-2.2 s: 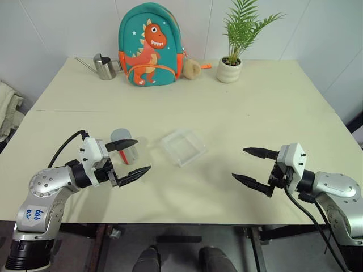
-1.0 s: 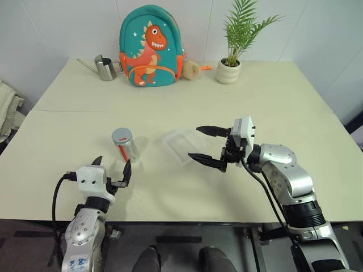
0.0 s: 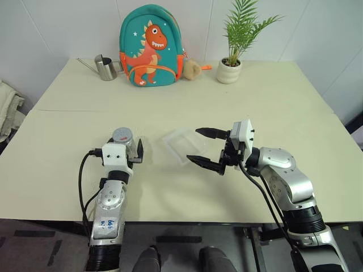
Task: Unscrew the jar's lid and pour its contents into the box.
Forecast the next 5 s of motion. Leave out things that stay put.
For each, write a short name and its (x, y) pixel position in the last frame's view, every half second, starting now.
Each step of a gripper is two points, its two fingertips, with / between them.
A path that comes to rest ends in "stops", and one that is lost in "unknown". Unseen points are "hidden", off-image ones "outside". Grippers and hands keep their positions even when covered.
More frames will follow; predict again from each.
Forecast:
silver jar with red stripe: (126, 147) (127, 147) (123, 140) (143, 135) (151, 139) (154, 144) (156, 148) (154, 150) (150, 141) (155, 142) (155, 144)
grey lid with red arrow: (122, 135) (123, 137) (120, 130) (139, 121) (148, 123) (151, 126) (154, 129) (152, 131) (149, 123) (153, 124) (153, 126)
left gripper: (112, 138)/(140, 138) (115, 137)/(139, 137) (115, 129)/(134, 130) (142, 125)/(155, 136) (154, 128)/(165, 142) (161, 132)/(171, 147) (166, 135)/(175, 151) (163, 137)/(172, 152) (157, 126)/(168, 141) (161, 128)/(171, 142) (162, 130)/(173, 144)
right gripper: (195, 130)/(186, 156) (195, 130)/(186, 156) (192, 124)/(183, 149) (161, 108)/(149, 133) (149, 109)/(142, 133) (145, 114)/(144, 137) (143, 116)/(148, 140) (154, 107)/(158, 137) (153, 105)/(151, 133) (145, 109)/(139, 134) (156, 105)/(151, 129)

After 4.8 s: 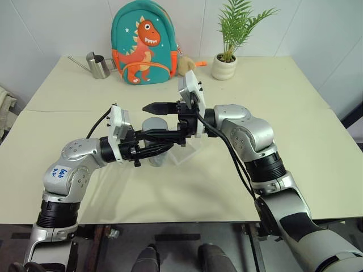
right gripper: (142, 109)/(137, 134) (177, 99)/(173, 121) (159, 105)/(154, 130) (142, 110)/(137, 136) (150, 109)/(146, 135) (172, 109)/(167, 132) (162, 107)/(159, 131) (143, 106)/(138, 133) (142, 108)/(137, 134) (152, 109)/(149, 135) (151, 109)/(150, 135)

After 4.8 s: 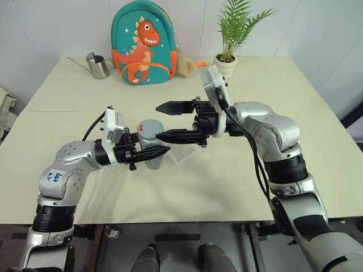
silver jar with red stripe: (152, 146) (153, 147) (150, 148) (147, 149) (142, 149) (137, 145) (138, 125) (148, 105) (166, 98) (177, 98) (162, 98)
grey lid with red arrow: (150, 129) (151, 129) (173, 119) (194, 109) (219, 107) (230, 131) (232, 140) stops
left gripper: (160, 133)/(170, 148) (161, 134)/(171, 148) (157, 135)/(168, 149) (154, 136)/(165, 150) (150, 136)/(160, 150) (144, 132)/(155, 145) (144, 118)/(154, 129) (155, 104)/(163, 104) (175, 99)/(182, 92) (188, 100)/(195, 99) (171, 99)/(177, 91)
right gripper: (155, 109)/(155, 135) (145, 110)/(142, 135) (168, 104)/(163, 123) (192, 98)/(184, 111) (218, 100)/(208, 107) (236, 118)/(222, 127) (231, 132)/(221, 148) (226, 140)/(218, 159) (224, 143)/(215, 161) (220, 143)/(210, 161) (219, 147)/(209, 164)

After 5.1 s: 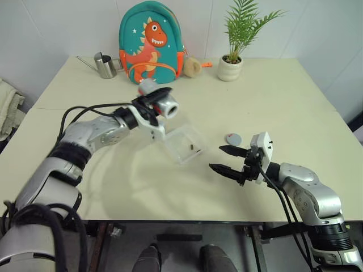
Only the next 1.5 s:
silver jar with red stripe: (158, 99) (118, 114) (77, 130) (62, 138)
left gripper: (167, 99)/(172, 89) (124, 111)/(135, 106) (80, 124)/(98, 123) (67, 131)/(86, 135)
right gripper: (218, 147)/(209, 164) (222, 140)/(213, 159) (226, 132)/(218, 153) (227, 129)/(218, 151)

